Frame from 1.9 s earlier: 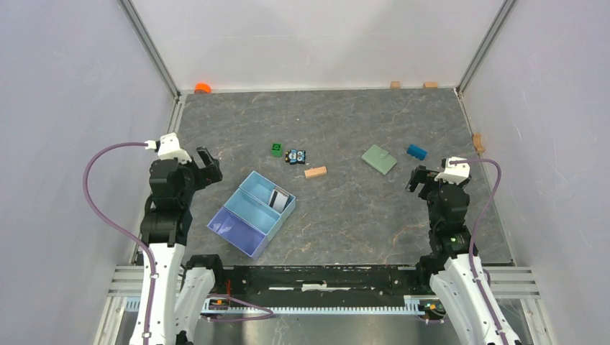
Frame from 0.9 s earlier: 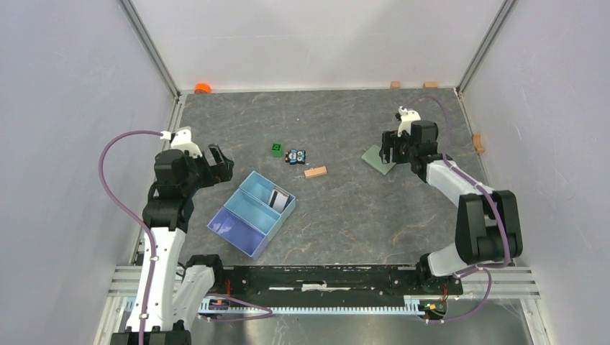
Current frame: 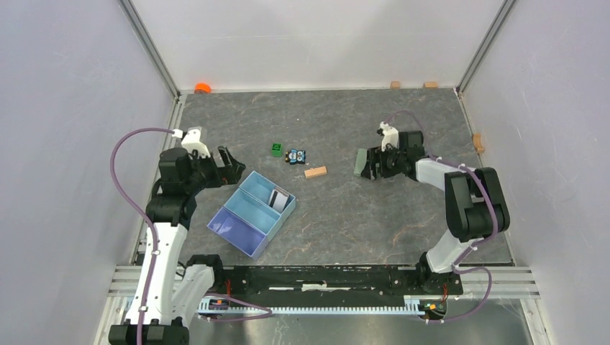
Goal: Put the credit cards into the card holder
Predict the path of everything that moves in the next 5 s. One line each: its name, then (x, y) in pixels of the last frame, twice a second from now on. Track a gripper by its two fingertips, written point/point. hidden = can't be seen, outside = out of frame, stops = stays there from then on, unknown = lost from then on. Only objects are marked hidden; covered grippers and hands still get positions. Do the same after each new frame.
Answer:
green card holder: (368, 163) (363, 166) (364, 166) (363, 169) (350, 170) (333, 177) (327, 187) (327, 190) (333, 202) (344, 213) (346, 212)
robot's left gripper: (219, 168)/(242, 165) (254, 162)/(276, 165) (270, 145)/(291, 149) (272, 149)/(293, 153) (297, 163)/(313, 168) (311, 173)/(323, 175) (324, 180)/(324, 180) (325, 183)/(325, 183) (326, 194)/(326, 194) (339, 208)/(339, 208) (341, 206)/(341, 206)
robot's right gripper: (362, 174)/(377, 170) (361, 180)/(378, 175) (365, 166)/(377, 163) (371, 168)/(371, 168) (356, 178)/(356, 178) (338, 181)/(338, 181) (333, 192)/(333, 192) (330, 198)/(330, 198) (336, 184)/(350, 167) (355, 206)/(373, 202) (355, 219)/(367, 217)

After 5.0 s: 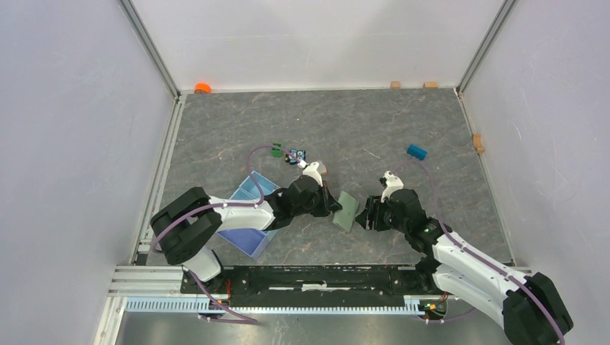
green card holder: (346, 212) (346, 213) (349, 215) (352, 214) (353, 213) (352, 213) (350, 212) (348, 212) (350, 212) (356, 216) (359, 218)
robot's left gripper: (341, 206)/(341, 206) (341, 208)/(341, 208) (337, 204)/(353, 205) (339, 202)/(359, 206) (341, 204)/(358, 206) (341, 208)/(356, 209) (341, 208)/(353, 209) (331, 215)/(339, 216) (334, 217)/(336, 217) (341, 220)/(342, 220) (343, 217)/(349, 218)
robot's right gripper: (356, 219)/(368, 217) (357, 217)/(367, 216) (365, 209)/(365, 209) (364, 200)/(364, 200) (363, 200)/(363, 200) (362, 200)/(362, 200) (364, 201)/(364, 201) (375, 200)/(375, 200) (372, 206)/(384, 204) (361, 201)/(369, 199) (357, 213)/(364, 211)

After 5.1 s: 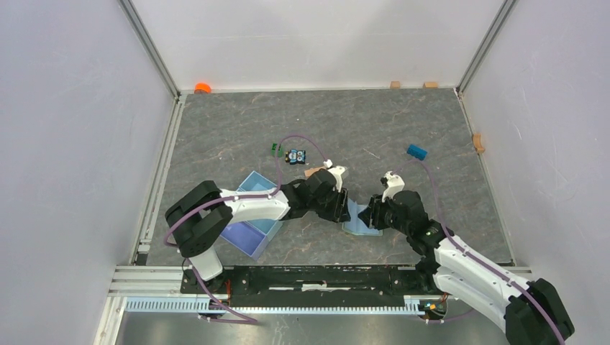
robot's left gripper: (342, 216)/(350, 218) (336, 216)/(341, 218) (334, 217)/(340, 219) (337, 208)/(347, 212) (336, 202)/(348, 206) (342, 208)/(352, 212) (347, 218)/(355, 220) (346, 215)/(360, 218) (337, 171)/(360, 174) (315, 160)/(338, 163) (266, 165)/(292, 164)
robot's right gripper: (359, 215)/(366, 213) (361, 218)/(368, 217) (362, 213)/(371, 212) (365, 201)/(372, 200) (357, 210)/(361, 208) (351, 213)/(354, 212) (352, 211)/(357, 210) (363, 206)/(375, 202) (370, 196)/(391, 192) (374, 196)/(400, 190) (353, 203)/(372, 192)

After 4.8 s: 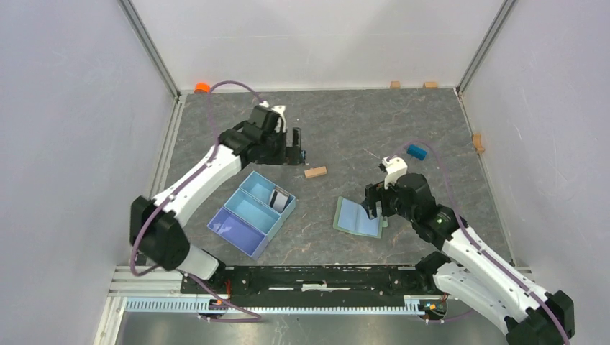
robot's left gripper: (278, 161)/(303, 161) (237, 168)/(262, 163) (237, 172)/(256, 169) (241, 177)/(256, 175) stops
robot's right gripper: (362, 203)/(384, 194) (320, 190)/(337, 173) (278, 194)/(291, 176) (273, 199)/(285, 183) (276, 196)/(287, 183) (278, 192)/(287, 181) (282, 185)/(284, 182) (281, 183)/(281, 183) (279, 192)/(288, 180) stops

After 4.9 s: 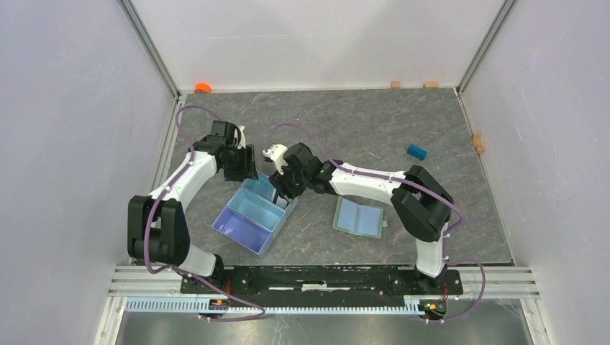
blue compartment tray: (255, 213) (256, 212) (257, 212) (267, 213) (279, 215) (286, 218) stops
white credit card: (282, 198) (282, 198) (283, 197) (294, 198) (305, 199) (313, 203) stops
grey striped credit card: (280, 197) (280, 197) (282, 196) (292, 197) (303, 198) (310, 202) (314, 203) (313, 202) (313, 200) (310, 198) (308, 196)
robot's left gripper: (244, 179)/(257, 178) (244, 180)/(257, 178) (249, 180)/(256, 179) (258, 181)/(259, 181) (268, 184)/(268, 184) (281, 185)/(281, 185) (286, 187)/(286, 187) stops
robot's right gripper: (282, 193)/(292, 181) (284, 189)/(293, 178) (280, 192)/(291, 178) (288, 195)/(299, 182) (299, 193)/(311, 179) (309, 206)/(320, 190) (315, 204)/(327, 189) (317, 201)/(328, 186) (316, 198)/(326, 185) (313, 192)/(322, 182) (315, 185)/(320, 179)

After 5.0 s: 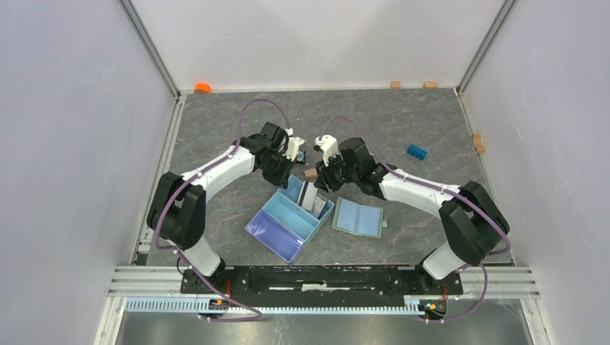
robot's right gripper: (315, 184)/(319, 179) (311, 187)/(315, 182) (310, 196)/(319, 184) (317, 205)/(329, 191) (320, 204)/(330, 190) (322, 202)/(335, 186) (320, 204)/(331, 188) (319, 200)/(330, 186) (321, 195)/(329, 185) stops

